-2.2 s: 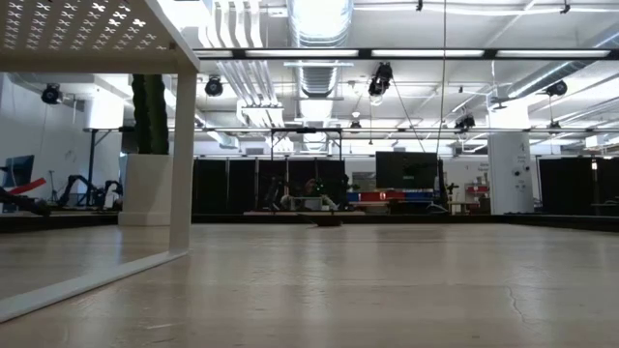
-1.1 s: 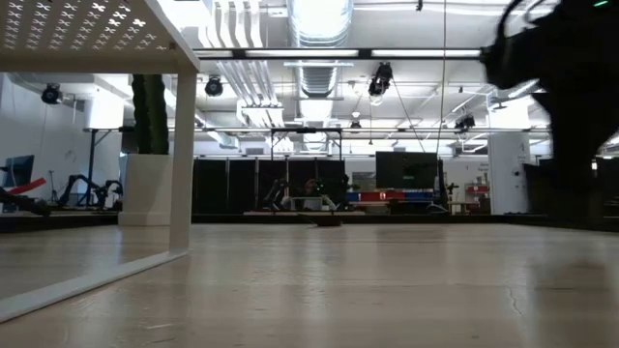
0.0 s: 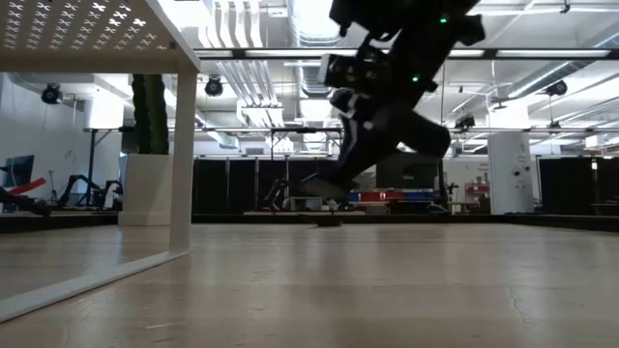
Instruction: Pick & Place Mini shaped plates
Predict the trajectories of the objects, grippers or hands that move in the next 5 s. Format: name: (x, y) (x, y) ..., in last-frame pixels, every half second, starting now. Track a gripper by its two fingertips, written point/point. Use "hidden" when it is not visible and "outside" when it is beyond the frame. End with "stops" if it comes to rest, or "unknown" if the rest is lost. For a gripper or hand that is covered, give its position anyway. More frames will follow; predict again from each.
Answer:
dark footed mini dish: (325, 188) (289, 218) (282, 225) (283, 227) (284, 228) (284, 229) (284, 229) (284, 229) (283, 227) (278, 216) (272, 204)
robot's left gripper: outside outside outside outside outside (196, 48)/(199, 47) (237, 120)/(240, 119) (249, 185)/(255, 184) (265, 208)/(271, 208) (264, 230)/(270, 230) (268, 229)/(268, 229)
robot's right gripper: (337, 180)/(337, 180) (301, 219)/(301, 219) (297, 226)/(297, 226) (298, 226)/(292, 217) (302, 147)/(300, 143) (346, 61)/(344, 61) (385, 34)/(384, 34) (398, 36)/(396, 36) (402, 46)/(400, 47) stops

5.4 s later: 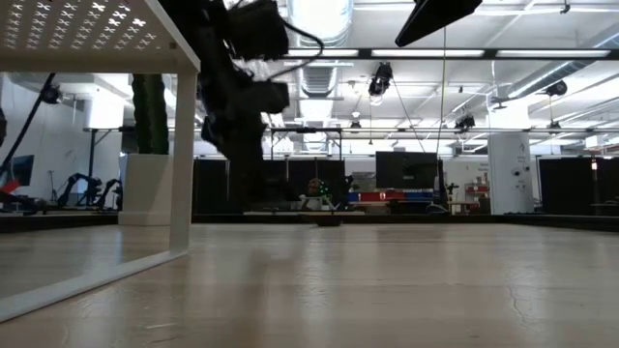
dark footed mini dish: (268, 195) (220, 115) (143, 67) hidden hidden hidden hidden hidden hidden hidden hidden
robot's left gripper: (263, 186)/(263, 186) (225, 108)/(225, 108) (122, 58)/(122, 58) outside outside outside outside outside outside outside outside
robot's right gripper: (400, 44)/(398, 45) (399, 43)/(397, 44) (386, 29)/(385, 30) (379, 26)/(379, 27) stops

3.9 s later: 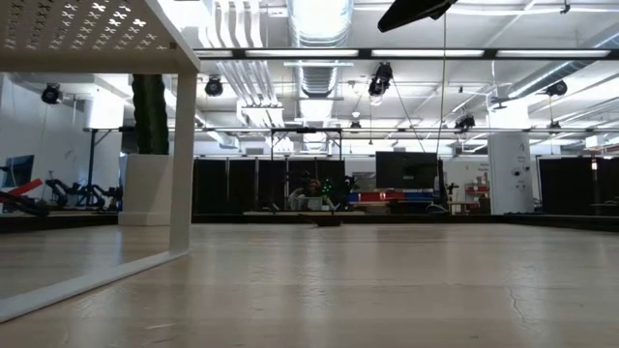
robot's left gripper: outside outside outside outside outside outside (167, 2)/outside (173, 37)/(176, 35) (171, 40)/(175, 38) (169, 48)/(172, 46) (166, 52)/(169, 51)
robot's right gripper: (380, 28)/(380, 29) (380, 28)/(380, 29) (380, 28)/(380, 29) (380, 28)/(380, 29) (380, 28)/(380, 29) (381, 29)/(380, 31) (384, 64)/(385, 66) (359, 118)/(360, 119) (324, 167)/(324, 167) (321, 201)/(320, 201) (322, 215)/(321, 215)

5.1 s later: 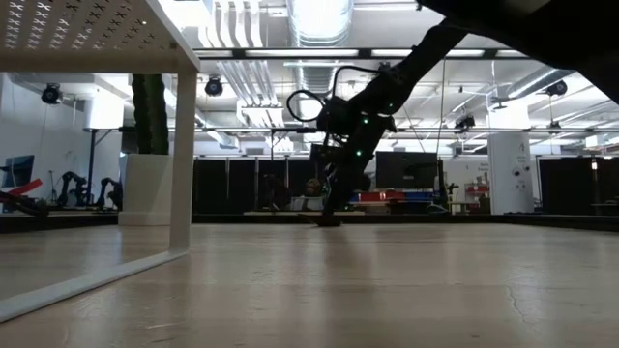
dark leaf-shaped mini dish: (324, 220) (324, 220) (325, 221) (328, 221) (327, 222) (326, 222) (326, 222) (323, 223) (317, 223) (310, 223) (302, 225)
robot's right gripper: (323, 216)/(323, 215) (324, 216)/(324, 215) (326, 221)/(325, 219) (328, 220)/(327, 219) (325, 221)/(323, 220) (316, 211)/(315, 210) (307, 209)/(306, 208) (316, 220)/(315, 219) (318, 223)/(317, 222) (308, 223)/(308, 223) (306, 229)/(306, 229)

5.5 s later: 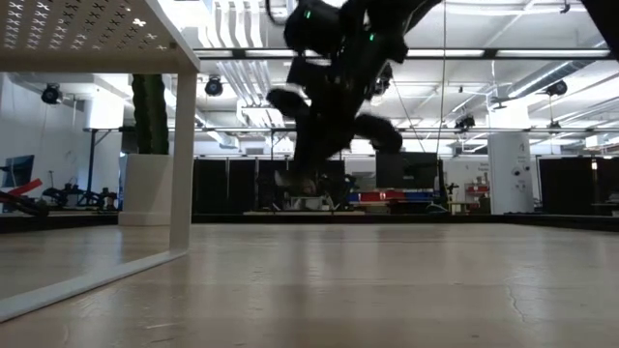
dark leaf-shaped mini dish: (295, 182) (288, 145) (280, 108) (275, 86) (275, 84) (275, 83) (271, 84) (268, 85) (268, 85) (248, 70) hidden
robot's left gripper: (163, 59)/(163, 58) (188, 29)/(184, 30) (238, 41)/(231, 40) (265, 65)/(258, 64) (266, 77)/(260, 77) (264, 82)/(258, 81) (265, 96)/(261, 96) (263, 94)/(263, 94) (267, 90)/(267, 90) (251, 76)/(251, 76) (206, 14)/(206, 14)
robot's right gripper: (295, 179)/(295, 179) (289, 97)/(289, 97) (286, 87)/(286, 87) (286, 88)/(285, 87) (286, 86)/(286, 86) (286, 83)/(286, 83) (283, 78)/(283, 78) (283, 78)/(283, 78) (284, 82)/(277, 77) (295, 46)/(285, 40) outside

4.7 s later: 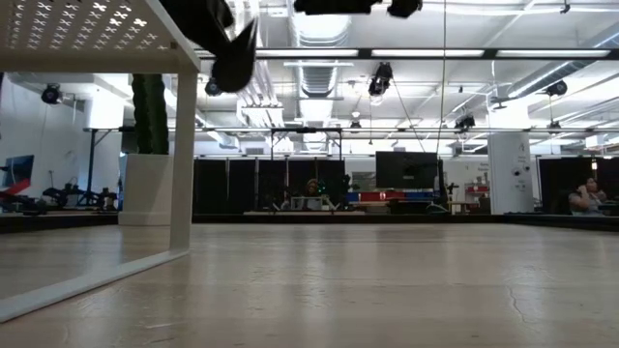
robot's left gripper: (235, 64)/(235, 64) outside outside outside outside outside outside outside outside outside outside
robot's right gripper: (304, 13)/(296, 10) outside stops

